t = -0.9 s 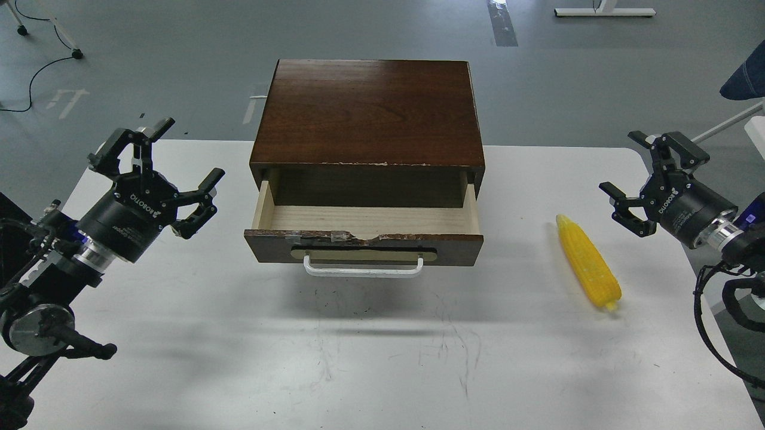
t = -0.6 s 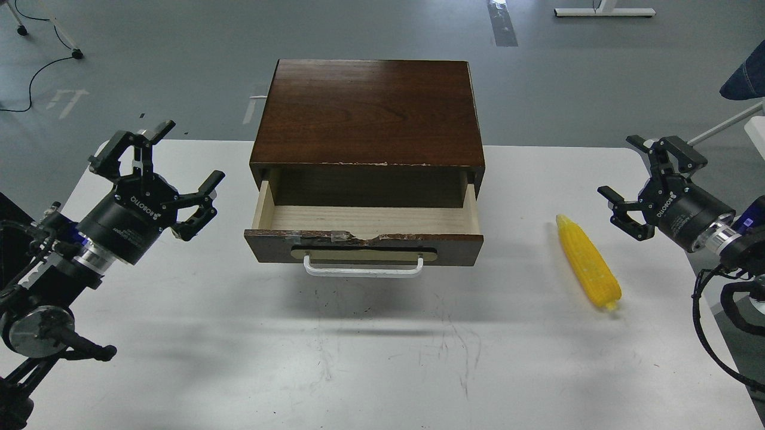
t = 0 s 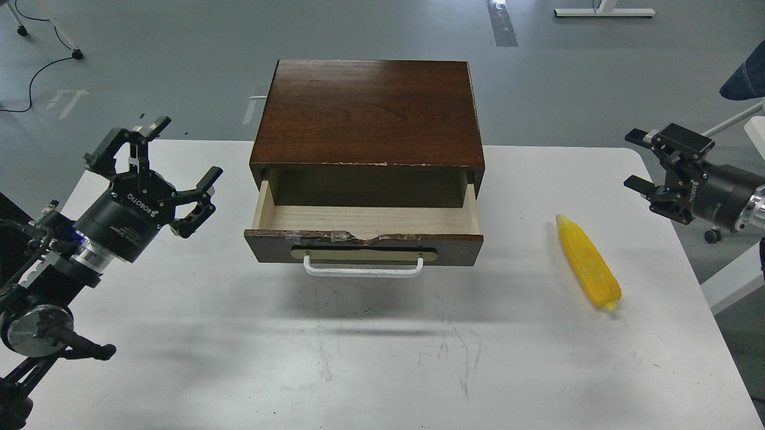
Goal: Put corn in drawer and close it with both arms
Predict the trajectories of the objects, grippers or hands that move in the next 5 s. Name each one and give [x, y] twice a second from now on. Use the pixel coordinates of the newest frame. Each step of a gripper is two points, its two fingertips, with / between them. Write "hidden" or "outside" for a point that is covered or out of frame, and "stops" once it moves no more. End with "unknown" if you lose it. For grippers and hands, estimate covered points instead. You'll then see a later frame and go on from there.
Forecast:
yellow corn cob: [588, 262] [588, 262] [588, 262] [586, 246] [553, 97] [418, 73] [357, 152] [349, 182] [353, 198] stops
robot's left gripper: [158, 114]/[209, 159] [157, 112]/[209, 158] [158, 112]/[209, 158] [158, 112]/[210, 158] [158, 111]/[209, 157] [157, 110]/[209, 156] [150, 104]/[204, 151] [144, 101]/[198, 148] [119, 75]/[177, 124] [79, 36]/[150, 85] [229, 49]/[256, 91]
robot's right gripper: [628, 138]/[627, 180] [602, 236]/[637, 242] [580, 259]/[612, 261] [588, 271]/[590, 271] [556, 103]/[559, 103] [418, 104]/[421, 101] [376, 174]/[377, 168] [373, 215]/[381, 169] [360, 162]/[382, 112] [500, 20]/[513, 56] [600, 114]/[580, 157]

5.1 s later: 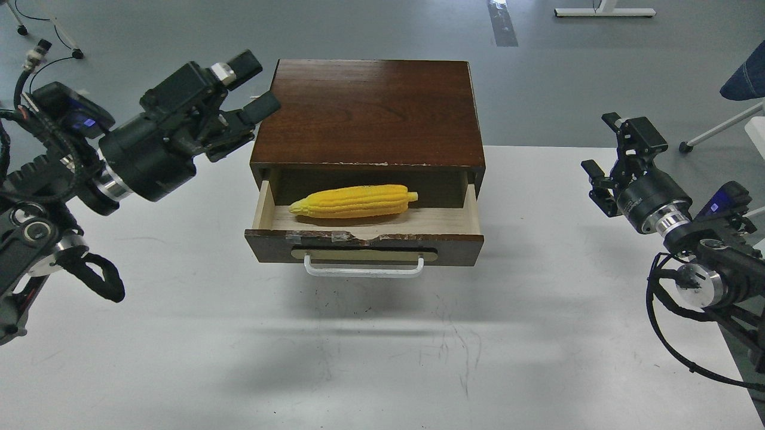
yellow corn cob: [354, 202] [354, 202] [354, 202] [354, 202] [354, 202] [353, 198] [353, 185] [353, 176] hidden hidden hidden
wooden drawer with white handle: [365, 220] [365, 220] [365, 220] [365, 220] [365, 220] [364, 214] [364, 202] [365, 193] [366, 182] [367, 173] [367, 169]
robot's left gripper: [254, 53]/[275, 89] [456, 259]/[435, 217] [445, 343]/[445, 343] [414, 305]/[414, 305] [388, 277]/[388, 277] [379, 269]/[379, 269] [371, 255]/[371, 255] [361, 243]/[361, 243] [355, 227]/[355, 227] [356, 215]/[356, 215] [358, 208]/[358, 208]
robot's right gripper: [608, 116]/[586, 159] [612, 138]/[590, 180] [612, 150]/[591, 191] [612, 155]/[591, 197] [611, 160]/[590, 201] [610, 162]/[589, 203] [602, 167]/[582, 208] [602, 173]/[582, 214] stops

